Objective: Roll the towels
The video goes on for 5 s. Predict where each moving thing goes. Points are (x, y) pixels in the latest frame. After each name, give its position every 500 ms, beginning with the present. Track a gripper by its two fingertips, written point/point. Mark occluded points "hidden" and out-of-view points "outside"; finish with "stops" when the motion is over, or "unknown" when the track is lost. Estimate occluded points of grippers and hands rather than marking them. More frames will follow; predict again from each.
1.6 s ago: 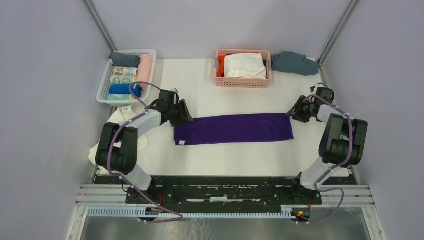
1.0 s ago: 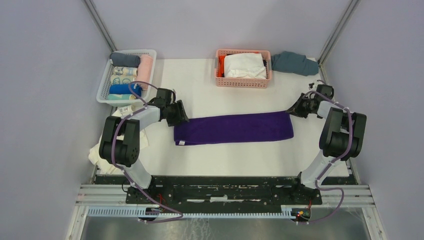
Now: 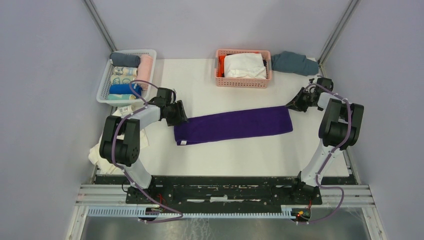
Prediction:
robot's left gripper: (179, 123)/(187, 121) (177, 121)/(186, 118) (171, 119)/(178, 117) (172, 123)/(176, 120) (174, 120)/(175, 119) (172, 116)/(172, 116) (172, 120)/(175, 118) (175, 120)/(175, 120) (173, 118)/(173, 118) (173, 114)/(173, 114) (172, 110)/(172, 110)
robot's right gripper: (286, 106)/(287, 106) (285, 102)/(292, 107) (253, 111)/(262, 114) (251, 119)/(260, 121) stops

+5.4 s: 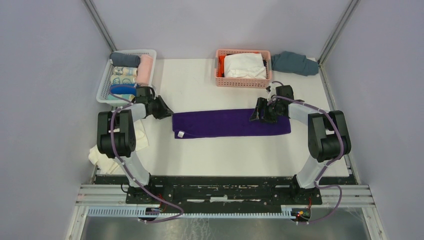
purple towel: (231, 123) (231, 123) (232, 123) (233, 123) (234, 123) (233, 124) (231, 124) (231, 124) (233, 125) (238, 126) (240, 127)
robot's left gripper: (171, 114)/(173, 112) (176, 109)/(183, 106) (183, 138)/(187, 137) (179, 136)/(184, 134) (184, 123)/(188, 121) (181, 136)/(185, 134) (178, 137)/(182, 135) (177, 137)/(182, 135) (177, 138)/(182, 136) (183, 138)/(187, 135) (195, 138)/(199, 135)
robot's right gripper: (251, 119)/(261, 122) (251, 119)/(260, 121) (251, 119)/(260, 121) (253, 119)/(264, 121) (260, 116)/(271, 118) (260, 120)/(271, 122) (274, 120)/(288, 122) (282, 121)/(291, 122) (282, 122)/(287, 123) (291, 123)/(291, 123) (293, 121)/(293, 121)

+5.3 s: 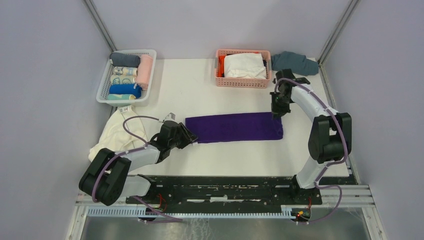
purple towel: (235, 127) (223, 128) (217, 129) (215, 129) (214, 129) (212, 129) (212, 129) (211, 129) stops
robot's left gripper: (193, 139)/(197, 136) (190, 140)/(194, 137) (190, 140)/(194, 137) (190, 140)/(194, 137) (190, 140)/(194, 137) (190, 140)/(194, 137) (188, 140)/(194, 136) (183, 138)/(188, 135) (194, 124)/(197, 122) (187, 140)/(189, 139) (184, 129)/(187, 126)
robot's right gripper: (274, 118)/(274, 118) (234, 116)/(234, 116) (210, 121)/(210, 121) (199, 122)/(199, 122) (193, 127)/(193, 127) (190, 125)/(190, 125) (186, 126)/(190, 126) (188, 123)/(196, 123) (223, 127)/(230, 128) (228, 134)/(236, 136) (227, 121)/(234, 123)

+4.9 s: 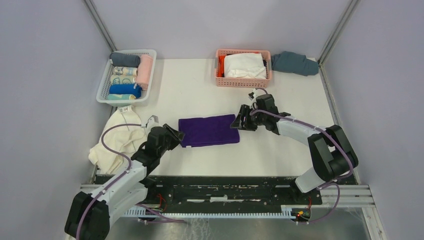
purple towel: (209, 131) (209, 131) (210, 131) (210, 131) (211, 131) (212, 132) (214, 133) (219, 128) (220, 127) (222, 126) (225, 124)
robot's left gripper: (180, 136)/(183, 133) (192, 121)/(194, 119) (178, 129)/(180, 126) (190, 125)/(194, 122) (184, 140)/(187, 138) (182, 131)/(186, 128) (187, 139)/(190, 137) (201, 108)/(208, 105) (197, 112)/(205, 109) (206, 116)/(213, 114) (210, 108)/(219, 107)
robot's right gripper: (231, 126)/(237, 128) (223, 115)/(229, 117) (227, 114)/(231, 117) (224, 126)/(228, 127) (228, 138)/(232, 139) (228, 123)/(232, 124) (231, 122)/(237, 122) (236, 147)/(243, 147) (240, 140)/(248, 139) stops

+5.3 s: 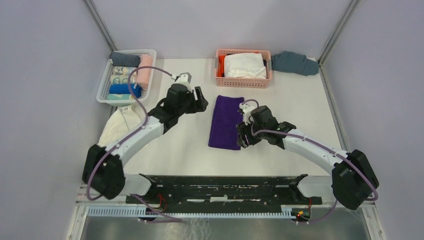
robot's left gripper: (194, 104)/(207, 103) (176, 124)/(192, 121) (177, 135)/(191, 129) (185, 141)/(197, 135) (193, 144)/(202, 138) (199, 142)/(207, 136) (198, 142)/(206, 136) (196, 144)/(204, 137) (198, 140)/(200, 138) stops
robot's right gripper: (237, 143)/(246, 138) (227, 148)/(234, 140) (210, 148)/(216, 140) (216, 146)/(222, 138) (224, 152)/(228, 145) (224, 150)/(226, 147) (222, 151)/(222, 151) (222, 152)/(222, 152) (222, 153)/(222, 153) (218, 154)/(224, 147) (213, 156)/(216, 150)

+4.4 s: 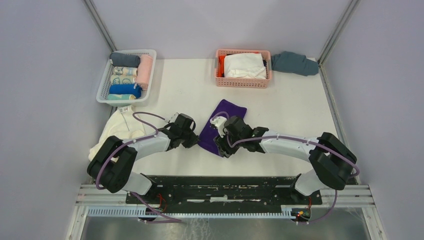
robot's left gripper: (199, 141)/(199, 140) (198, 141)/(199, 141) (197, 142)/(198, 141) (193, 141)/(196, 139) (183, 144)/(192, 135) (185, 149)/(193, 141) (192, 145)/(199, 138) (196, 141)/(202, 135) (197, 138)/(203, 133) stops
robot's right gripper: (219, 153)/(224, 148) (212, 155)/(216, 148) (215, 155)/(218, 150) (213, 153)/(213, 153) (212, 151)/(212, 151) (213, 147)/(213, 147) (213, 147)/(213, 147) (213, 145)/(214, 145) (211, 143)/(214, 140) (211, 146)/(214, 141) (213, 146)/(217, 141)

